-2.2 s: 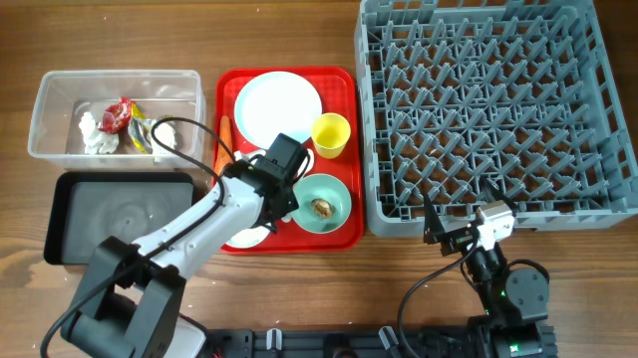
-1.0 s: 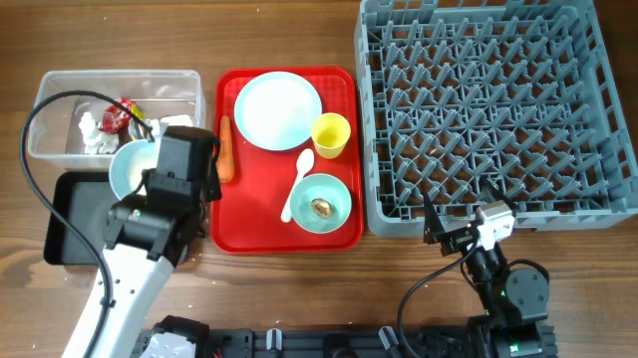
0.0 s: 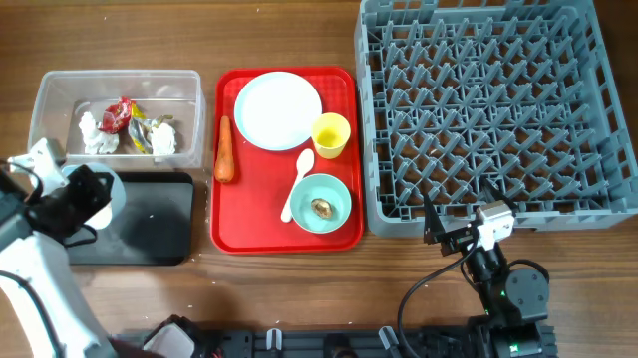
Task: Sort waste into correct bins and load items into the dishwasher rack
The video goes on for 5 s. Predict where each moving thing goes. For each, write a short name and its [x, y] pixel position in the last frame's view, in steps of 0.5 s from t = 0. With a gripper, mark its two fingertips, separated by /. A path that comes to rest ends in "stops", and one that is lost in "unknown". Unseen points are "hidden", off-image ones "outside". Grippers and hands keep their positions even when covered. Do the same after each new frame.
light blue bowl: [96, 193] [111, 186] [120, 180] [115, 181] [109, 188] [105, 184] [101, 173] [97, 162] [168, 154] [248, 149] [266, 166]
white rice: [97, 205] [113, 207] [124, 228] stops
robot's left gripper: [111, 177]/[111, 177] [115, 173]/[115, 173] [119, 172]/[119, 172] [116, 175]/[116, 175] [102, 178]/[102, 178] [102, 181]/[102, 181] [104, 182]/[104, 182] [97, 158]/[97, 158] [179, 122]/[179, 122] [287, 148]/[288, 148] [293, 166]/[293, 166]

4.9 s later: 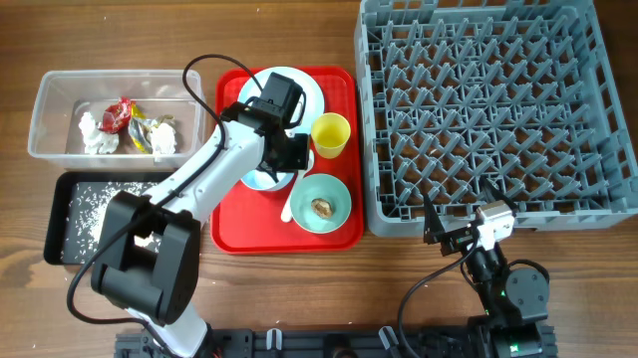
light blue bowl: [267, 163] [260, 177] [264, 177] [263, 176] [263, 176] stops
robot's left gripper: [294, 163]/[295, 163] [288, 177]/[290, 177] [286, 170]/[304, 171] [234, 132]/[255, 131] [227, 138]/[240, 137] [212, 148]/[229, 143] [225, 150]/[246, 150] [225, 153]/[245, 153] [235, 141]/[241, 141] [234, 142]/[238, 142] [232, 142]/[235, 142]

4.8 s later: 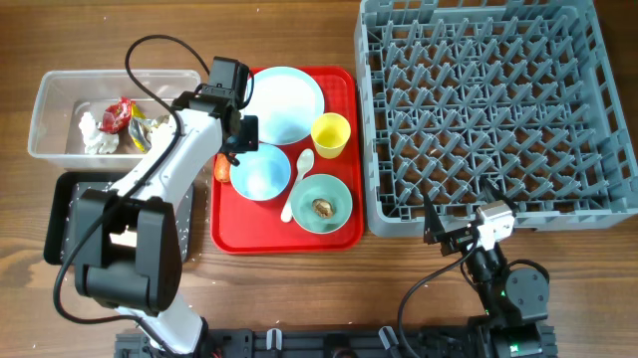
light blue bowl: [260, 172] [260, 172] [270, 181] stops
orange carrot: [224, 150] [224, 150] [224, 150] [224, 150] [226, 150] [230, 150] [230, 150] [225, 139] [159, 147] [111, 192] [111, 211]
robot's left gripper: [235, 141]/[238, 141] [233, 148]/[236, 149] [240, 155]/[247, 155] [212, 143]/[227, 142] [221, 149]/[234, 148] [226, 150]/[240, 148] [232, 152]/[238, 151] [225, 134]/[231, 133] [166, 140]/[172, 136] [96, 198]/[99, 191] [114, 220]/[116, 213]

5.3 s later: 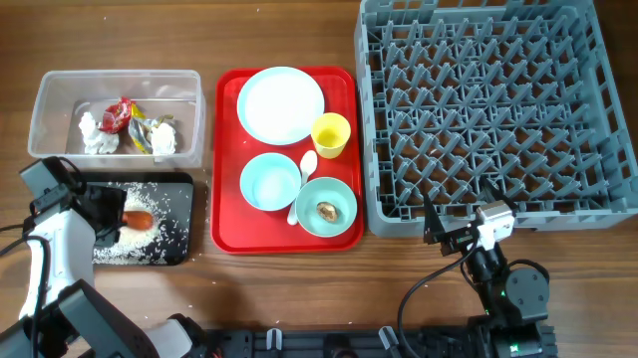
robot's left gripper: [114, 225]/[119, 201] [114, 188]/[122, 164] [259, 151]/[280, 146] [297, 146]/[321, 146] [315, 183]/[336, 186] [319, 191]/[345, 196] [324, 203]/[337, 207] [306, 198]/[338, 205] [308, 206]/[332, 211] [322, 204]/[324, 204] [229, 163]/[235, 162]

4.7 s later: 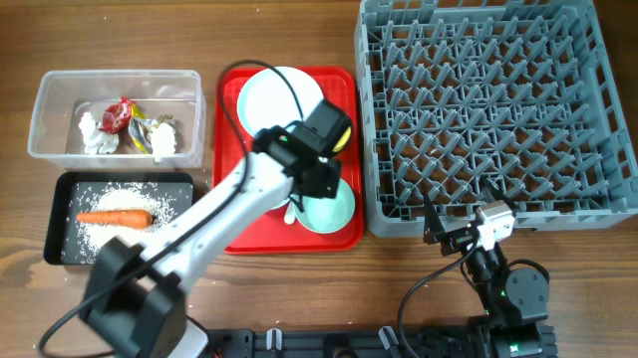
yellow cup: [330, 134] [330, 134] [330, 134] [330, 134] [330, 134] [330, 134] [330, 134] [330, 134] [329, 136] [323, 133] [331, 107]
robot's left gripper: [318, 185]/[322, 185] [165, 169]/[171, 166] [137, 196]/[141, 193] [133, 213]/[156, 192] [214, 162]/[239, 149] [292, 168]/[338, 169] [276, 155]/[325, 158] [275, 131]/[324, 130] [295, 141]/[325, 137] [311, 142]/[311, 142] [305, 99]/[305, 99]

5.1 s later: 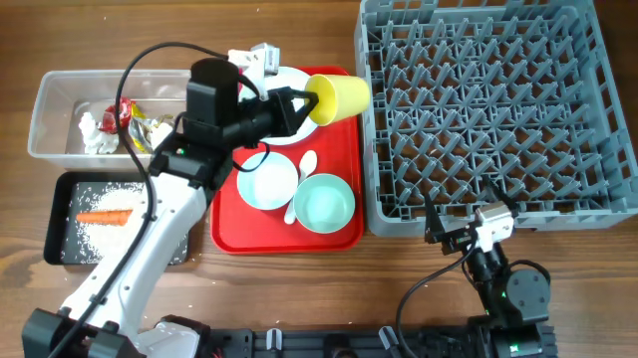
yellow cup: [338, 98] [332, 112] [324, 110] [326, 114] [329, 117] [331, 120] [333, 120] [331, 115] stops
robot's left gripper: [315, 97]/[315, 97] [311, 107]/[311, 107] [303, 106]/[303, 106] [282, 105]/[282, 105] [297, 108]/[297, 108] [313, 111]/[313, 111] [314, 112]/[314, 112] [313, 109]/[313, 109] [313, 111]/[313, 111] [313, 111]/[313, 111] [298, 103]/[299, 103]
robot's right gripper: [428, 193]/[481, 176] [416, 201]/[462, 181] [421, 180]/[459, 153] [367, 134]/[371, 99] [368, 147]/[355, 107] [351, 159]/[334, 108] [350, 154]/[334, 107] [325, 137]/[321, 102] [326, 133]/[321, 95] [327, 130]/[323, 98] [329, 128]/[325, 95]

